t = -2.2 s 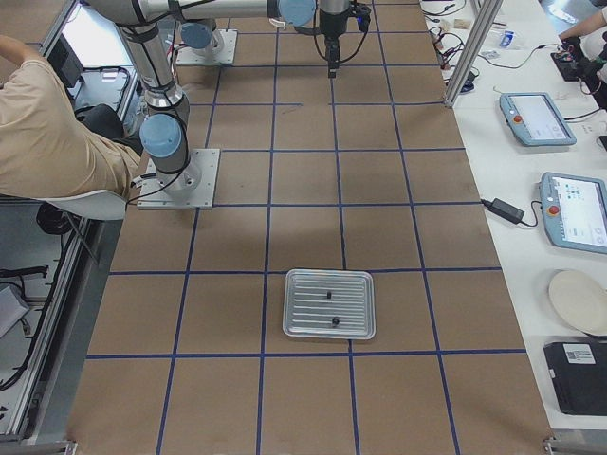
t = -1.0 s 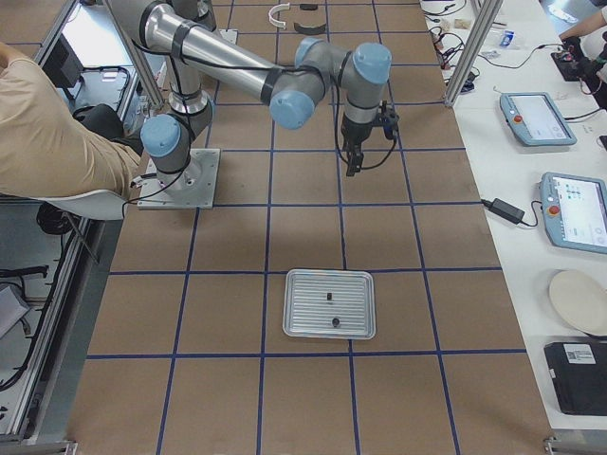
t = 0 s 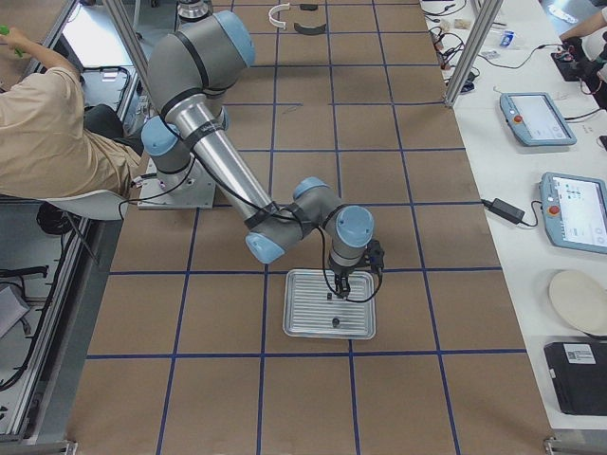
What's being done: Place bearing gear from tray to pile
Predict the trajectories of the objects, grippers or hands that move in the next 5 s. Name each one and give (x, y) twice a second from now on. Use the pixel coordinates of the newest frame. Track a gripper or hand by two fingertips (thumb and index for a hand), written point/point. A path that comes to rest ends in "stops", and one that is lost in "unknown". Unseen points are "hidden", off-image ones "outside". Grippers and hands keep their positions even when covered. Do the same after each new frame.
small black bearing gear: (329, 295) (329, 295) (329, 295) hidden hidden hidden hidden hidden (361, 167) (344, 138) (320, 99)
person's hand: (4, 37)/(3, 30) outside outside outside outside outside (38, 35)/(34, 27) (43, 35)/(39, 27) (50, 34)/(46, 27) (54, 33)/(50, 26) (56, 31)/(53, 25)
robot's right gripper: (336, 266)/(339, 292) (332, 281)/(334, 300) (329, 289)/(331, 299) (327, 289)/(328, 299) (328, 289)/(329, 300) (327, 290)/(328, 301) (327, 291)/(328, 299) (352, 246)/(354, 253) (363, 175)/(364, 180) (346, 117)/(347, 122) (316, 87)/(317, 91)

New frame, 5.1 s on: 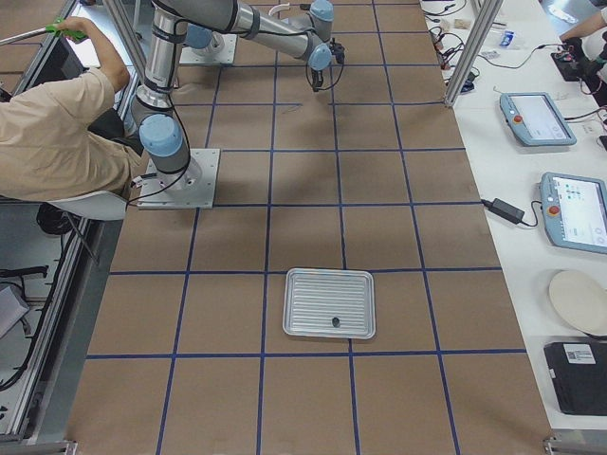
small black bearing gear: (316, 91) hidden hidden hidden (316, 92) (316, 92) (316, 92) (316, 92) (316, 92) (319, 84) (333, 41)
person's hand: (57, 30)/(53, 25) (68, 32)/(64, 26) (78, 33)/(75, 27) outside outside outside outside outside outside (23, 58)/(24, 52) (80, 91)/(85, 87)
robot's left gripper: outside outside outside/(330, 8) (327, 34)/(329, 47) (322, 59)/(324, 73) (319, 73)/(320, 86) (318, 80)/(319, 91) (316, 84)/(317, 95) (315, 88)/(316, 94) (321, 84)/(321, 88) (338, 45)/(339, 49)
robot's right gripper: (313, 87)/(314, 91) (330, 89)/(334, 100) (353, 138)/(360, 157) (342, 202)/(350, 226) (326, 247)/(343, 271) (320, 285)/(347, 300) (321, 309)/(348, 318) (315, 317)/(340, 326) (318, 317)/(334, 322) (322, 316)/(331, 320) (326, 310)/(334, 313)

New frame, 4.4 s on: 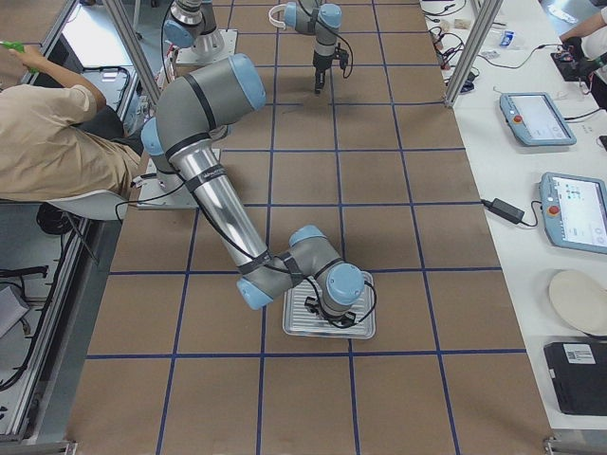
small black bearing gear: (317, 92) (330, 49) (342, 9) hidden hidden hidden hidden hidden hidden hidden hidden
small black bearing gear: hidden hidden hidden hidden (365, 126) (348, 106) (329, 89) (320, 91) stops
person's hand: (12, 52)/(13, 45) (70, 85)/(74, 81) (123, 116)/(130, 114) outside outside outside outside outside outside outside outside
robot's left gripper: (319, 87)/(319, 91) (335, 55)/(336, 58) (340, 8)/(340, 11) outside (322, 1)/(322, 4) (316, 9)/(316, 12) (312, 17)/(312, 20) (312, 16)/(312, 21) (315, 4)/(316, 15) outside/(335, 2) (340, 13)/(340, 26)
robot's right gripper: (320, 315)/(333, 321) (324, 313)/(332, 316) (344, 276)/(350, 280) (363, 215)/(368, 220) (370, 149)/(374, 154) (346, 97)/(348, 101) (319, 84)/(321, 87) (320, 83)/(323, 91) (347, 75)/(352, 91) (344, 61)/(348, 79) (326, 51)/(330, 69)

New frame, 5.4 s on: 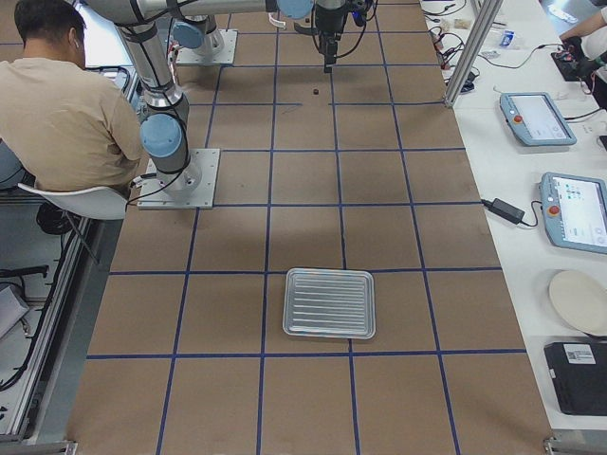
robot's left gripper: (337, 39)/(334, 51) (327, 64)/(323, 77) (323, 76)/(319, 88) (321, 83)/(317, 93) (319, 88)/(317, 94) (318, 89)/(316, 94) (322, 85)/(321, 89) (343, 46)/(342, 49) (344, 2)/(344, 4) outside (316, 3)/(316, 6)

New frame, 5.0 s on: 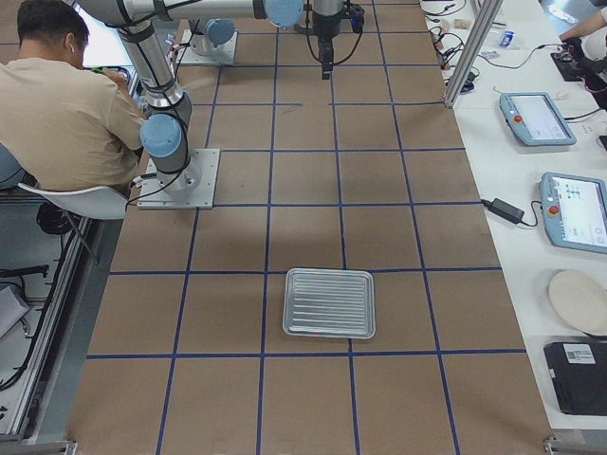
robot's left gripper: (317, 3)/(317, 5) (311, 10)/(311, 12) (309, 13)/(308, 15) (308, 14)/(308, 16) (307, 14)/(307, 16) (308, 11)/(308, 16) outside/(319, 2) outside outside outside/(324, 4) outside/(313, 0)

